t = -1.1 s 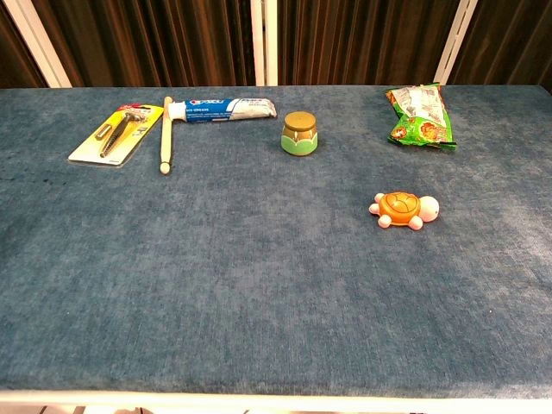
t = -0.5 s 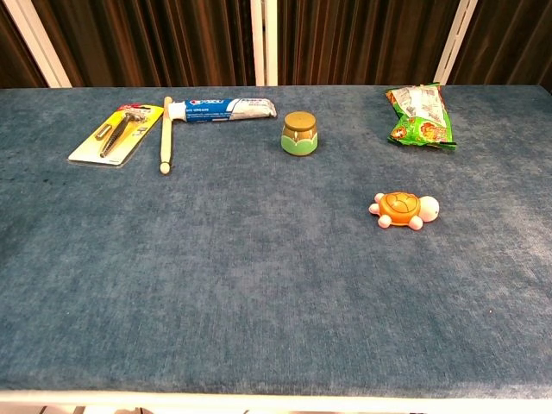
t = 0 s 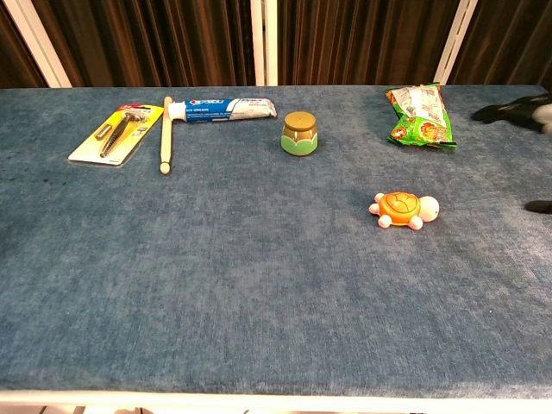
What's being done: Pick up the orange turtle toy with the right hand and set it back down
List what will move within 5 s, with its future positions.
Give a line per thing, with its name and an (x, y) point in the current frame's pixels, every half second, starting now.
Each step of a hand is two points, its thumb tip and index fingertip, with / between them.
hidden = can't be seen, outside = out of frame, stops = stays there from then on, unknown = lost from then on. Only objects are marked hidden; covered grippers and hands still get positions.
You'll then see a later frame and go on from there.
orange turtle toy: (405, 210) (405, 210) (403, 210) (401, 209) (413, 208) (413, 211) (417, 210) (417, 207) (413, 209) (415, 210) (418, 207)
right robot hand: (525, 206)/(472, 117) (439, 214)/(409, 164) (418, 220)/(385, 186) (409, 215)/(389, 192) (422, 215)/(398, 186) (419, 219)/(388, 178) (415, 212)/(400, 194) (416, 207)/(403, 187) (423, 215)/(397, 178) (416, 217)/(408, 199) (420, 214)/(414, 196)

